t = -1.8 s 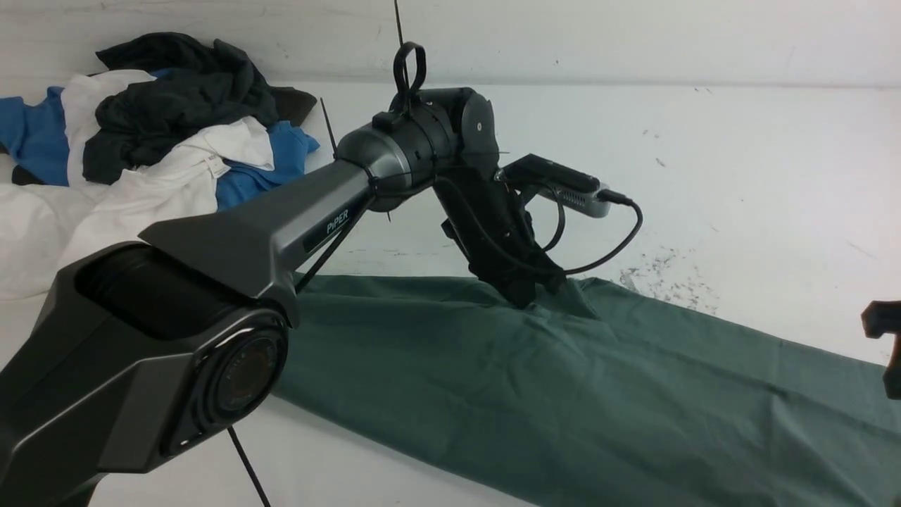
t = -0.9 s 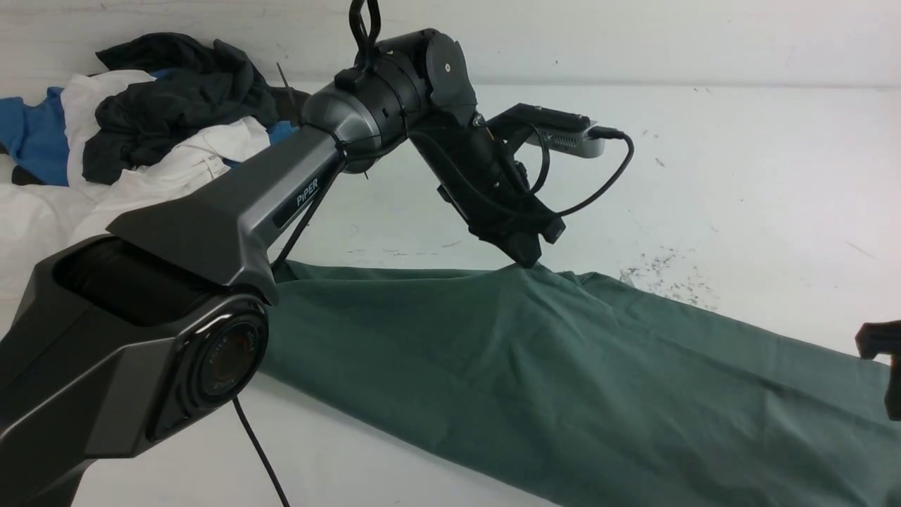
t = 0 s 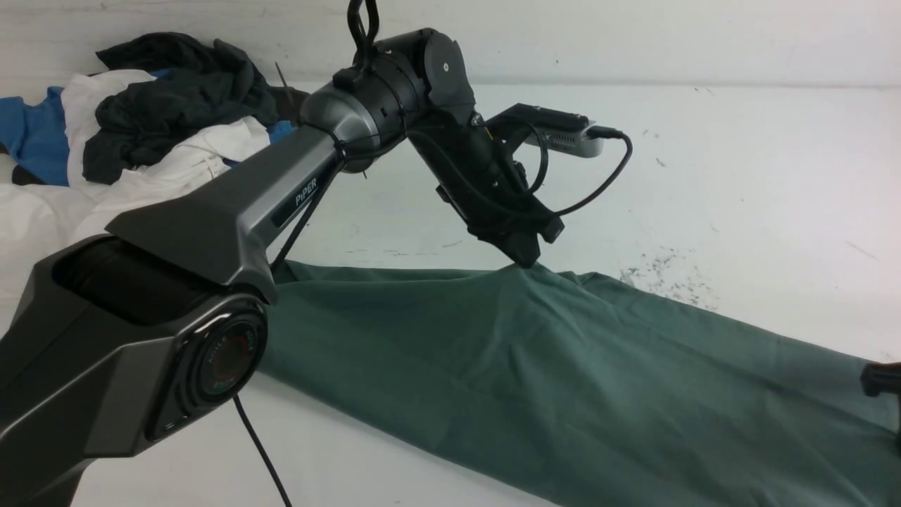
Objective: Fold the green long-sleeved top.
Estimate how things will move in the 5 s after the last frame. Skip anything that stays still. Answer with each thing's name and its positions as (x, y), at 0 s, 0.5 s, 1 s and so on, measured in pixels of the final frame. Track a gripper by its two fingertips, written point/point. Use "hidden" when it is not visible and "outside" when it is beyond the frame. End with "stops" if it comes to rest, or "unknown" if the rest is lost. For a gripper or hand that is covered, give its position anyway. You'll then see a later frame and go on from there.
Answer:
green long-sleeved top: (614, 396) (614, 394) (625, 358) (642, 313) (642, 313) (642, 313) (642, 313) (644, 313) (577, 318) (508, 318) (465, 317)
robot's left gripper: (534, 263)/(535, 263) (531, 262)/(531, 263) (547, 225)/(547, 225) (555, 204)/(556, 204) (488, 146)/(508, 152) (254, 169)/(254, 169) (264, 287)/(289, 280) (317, 294)/(358, 280) (259, 270)/(262, 270) (151, 131)/(154, 130) (544, 198)/(547, 198)

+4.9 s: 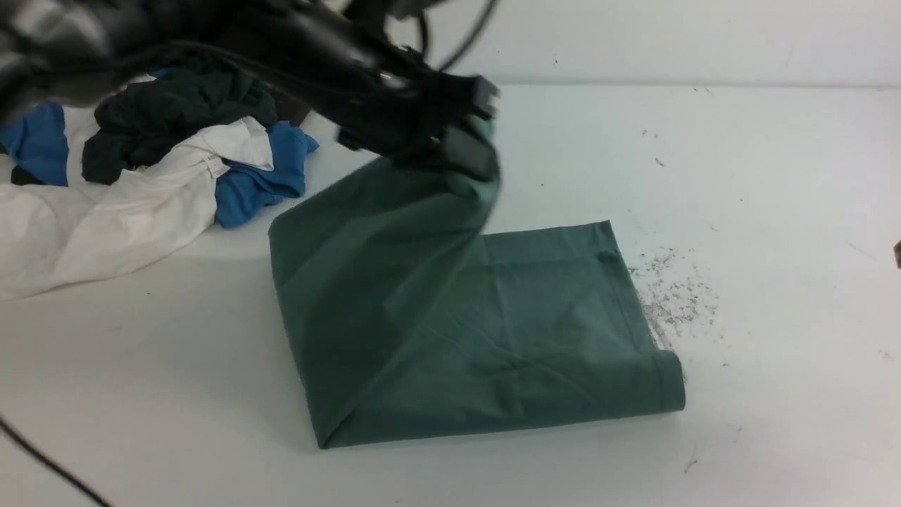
green long-sleeved top: (456, 315) (499, 324) (520, 328) stops
robot's left gripper: (500, 175)/(502, 174) (626, 269)/(652, 272) (533, 96)/(567, 98) (372, 159)/(372, 159) (267, 218)/(267, 218) (265, 220)/(265, 220) (265, 220)/(265, 220) (266, 220)/(266, 220) (258, 220)/(258, 220) (182, 241)/(182, 241) (76, 401)/(76, 401)
robot's right gripper: outside outside (846, 314)/(846, 314) (636, 319)/(636, 319) (727, 298)/(727, 298) outside outside outside outside stops

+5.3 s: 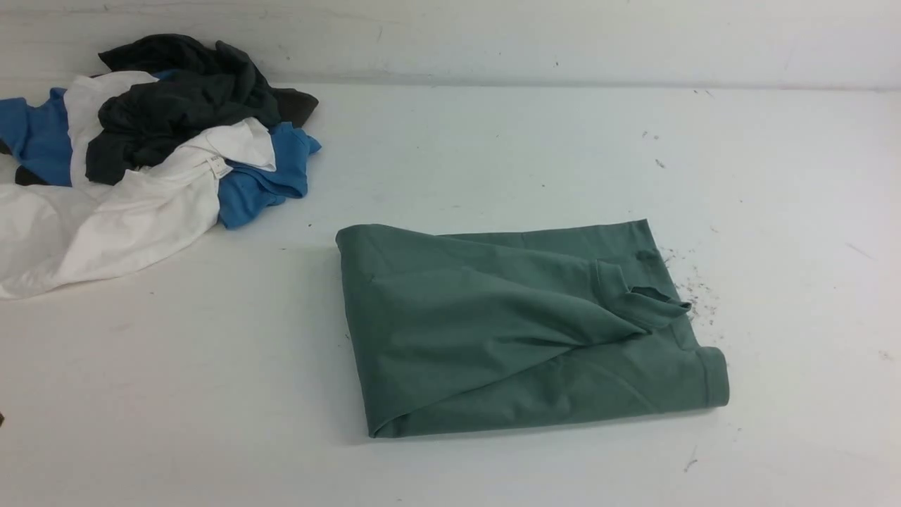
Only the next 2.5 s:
robot's left gripper: outside (24, 440)/(24, 440) outside outside stops

